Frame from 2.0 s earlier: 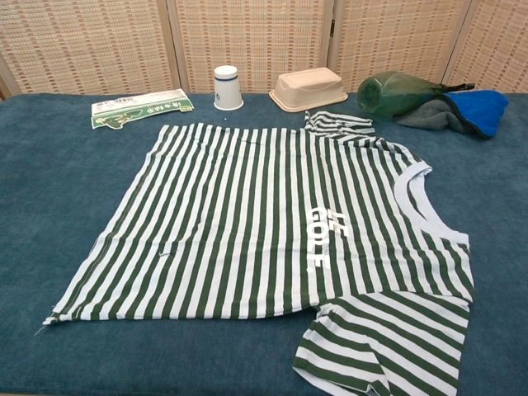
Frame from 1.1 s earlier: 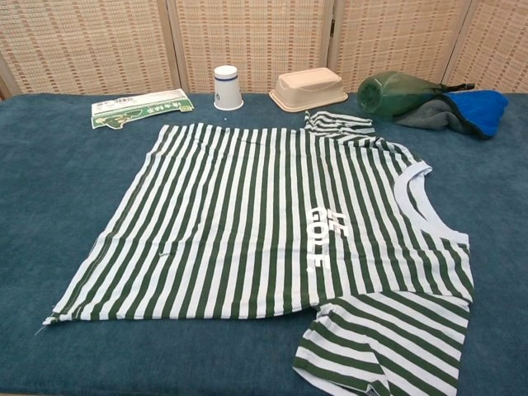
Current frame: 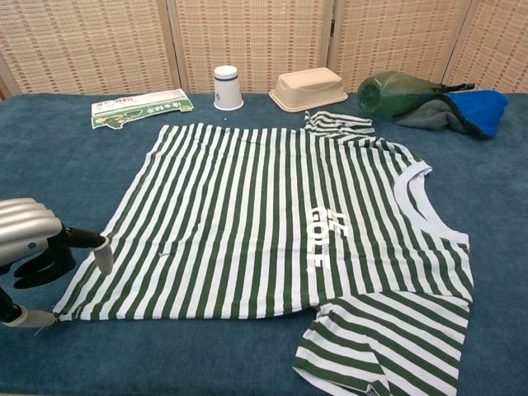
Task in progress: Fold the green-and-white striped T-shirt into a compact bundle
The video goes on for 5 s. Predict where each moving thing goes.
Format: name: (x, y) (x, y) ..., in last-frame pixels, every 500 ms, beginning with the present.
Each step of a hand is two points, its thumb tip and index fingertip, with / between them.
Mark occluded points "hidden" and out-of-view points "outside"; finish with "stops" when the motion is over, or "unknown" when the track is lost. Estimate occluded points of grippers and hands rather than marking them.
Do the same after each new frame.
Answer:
left robot hand: (54, 319)/(107, 272) (55, 329)/(109, 283) (78, 311)/(125, 270) (93, 286)/(116, 267) (98, 273)/(106, 270) (98, 268)/(104, 269) (96, 268)/(103, 269) (95, 272)/(103, 272) (96, 272)/(104, 272) (94, 271)/(101, 269) (56, 255)/(66, 251)
right robot hand: outside outside outside outside outside outside (503, 291)/(474, 252) (473, 306)/(448, 275) (456, 302)/(435, 279) (449, 285)/(436, 274) (472, 275)/(455, 262)

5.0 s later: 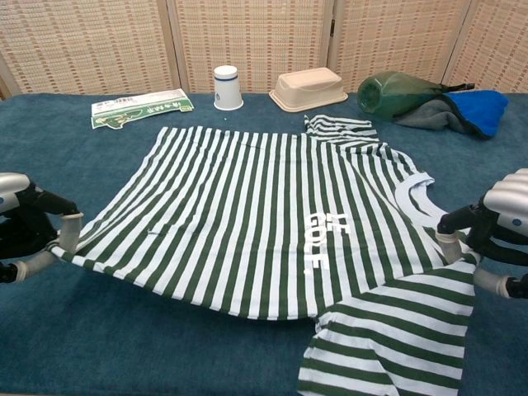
green-and-white striped T-shirt: (284, 233) (280, 256) (275, 279) (271, 297) (271, 297) (272, 282) (275, 267) (272, 258) (270, 248) (268, 243) (267, 241)
left robot hand: (56, 255)/(66, 251) (0, 281)/(1, 276) outside outside outside (12, 257)/(19, 257) (70, 223)/(78, 222) (91, 202)/(99, 200) (100, 191)/(107, 187) (107, 187)/(116, 182) (111, 186)/(121, 181)
right robot hand: (472, 275)/(455, 262) (507, 295)/(487, 281) (526, 327)/(526, 313) outside outside (517, 270)/(497, 259) (466, 231)/(450, 219) (440, 211)/(426, 198) (427, 196)/(416, 184) (417, 191)/(408, 178) (413, 197)/(404, 183)

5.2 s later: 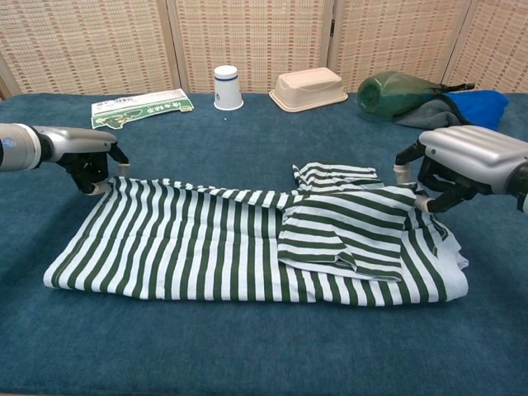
left robot hand: (111, 186)/(122, 181) (112, 188)/(132, 167) (107, 183)/(135, 136) (88, 176)/(117, 114) (62, 170)/(91, 101) (51, 179)/(82, 110) (48, 182)/(78, 113) (45, 182)/(74, 113) (42, 181)/(71, 111) (35, 185)/(67, 114) (29, 193)/(62, 121)
right robot hand: (413, 200)/(404, 186) (416, 203)/(395, 162) (425, 192)/(396, 124) (429, 208)/(404, 155) (428, 252)/(405, 227) (412, 285)/(393, 262) (402, 284)/(389, 268) (395, 267)/(389, 261) (393, 196)/(390, 190) (387, 138)/(386, 132) (375, 118)/(368, 105)

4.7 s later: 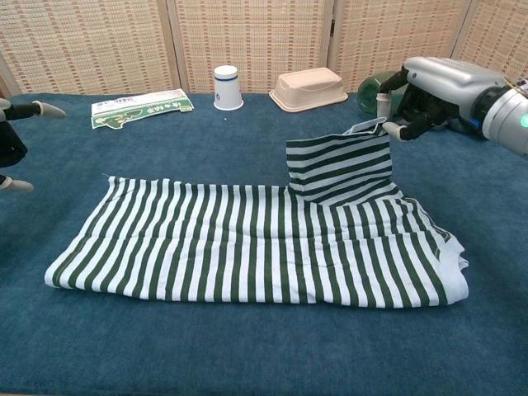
green-and-white striped T-shirt: (270, 233) (267, 238) (266, 239) (266, 239) (266, 239) (266, 239) (266, 239) (267, 238) (268, 238) (266, 240) (264, 243)
left robot hand: (32, 188)/(65, 116) (27, 197)/(60, 125) (24, 207)/(59, 135) (18, 217)/(53, 145) (14, 224)/(50, 153) (15, 228)/(51, 156) (16, 229)/(53, 158) (16, 226)/(53, 155) stops
right robot hand: (384, 125)/(383, 120) (369, 114)/(357, 95) (356, 138)/(341, 113) (350, 161)/(335, 139) (353, 173)/(338, 155) (360, 177)/(348, 162) (358, 175)/(351, 161) (352, 166)/(346, 151) (369, 172)/(360, 156) (378, 197)/(358, 179) (388, 228)/(359, 210)

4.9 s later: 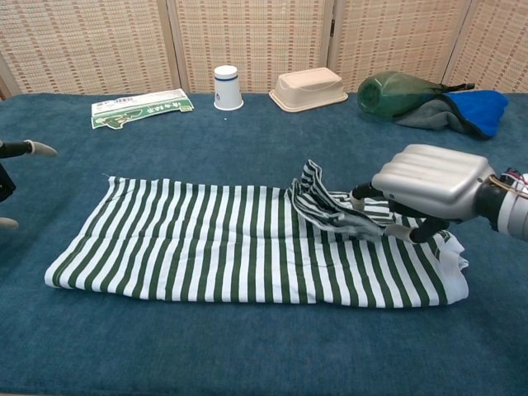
left robot hand: (17, 225)/(56, 153) (17, 224)/(56, 152) (14, 222)/(54, 149) (12, 227)/(51, 154) (9, 224)/(51, 151) (19, 217)/(63, 161) (50, 217)/(89, 182) (76, 224)/(113, 196) (85, 226)/(127, 200) (91, 222)/(124, 205) (98, 218)/(119, 210)
right robot hand: (386, 229)/(359, 210) (394, 225)/(360, 208) (360, 180)/(333, 164) (333, 212)/(308, 200) (326, 209)/(299, 199) (374, 173)/(342, 151) (436, 157)/(398, 123) (459, 160)/(421, 124) (465, 165)/(427, 128) (466, 167)/(428, 130) (466, 169)/(429, 131)

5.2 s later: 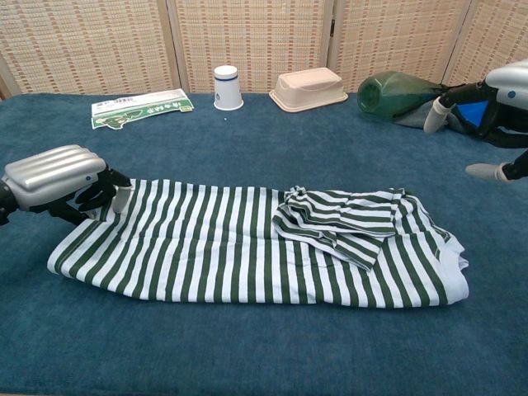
green-and-white striped T-shirt: (263, 243) (256, 243) (178, 238) (146, 232) (168, 231) (201, 233) (221, 234) (228, 235) stops
left robot hand: (101, 216)/(117, 212) (84, 203)/(100, 197) (14, 195)/(31, 189) (18, 182)/(23, 175) (69, 175)/(87, 168) (167, 165)/(183, 162) (244, 177)/(261, 173) (272, 187)/(288, 181) (291, 207)/(309, 192) (312, 213)/(351, 149) (289, 184)/(329, 103)
right robot hand: (466, 169)/(429, 131) (464, 168)/(427, 130) (460, 165)/(422, 125) (471, 160)/(432, 120) (496, 151)/(457, 109) (523, 141)/(485, 95) (526, 139)/(502, 90) (526, 140)/(512, 89) (526, 144)/(518, 93) (526, 143)/(522, 91) (526, 139)/(522, 87)

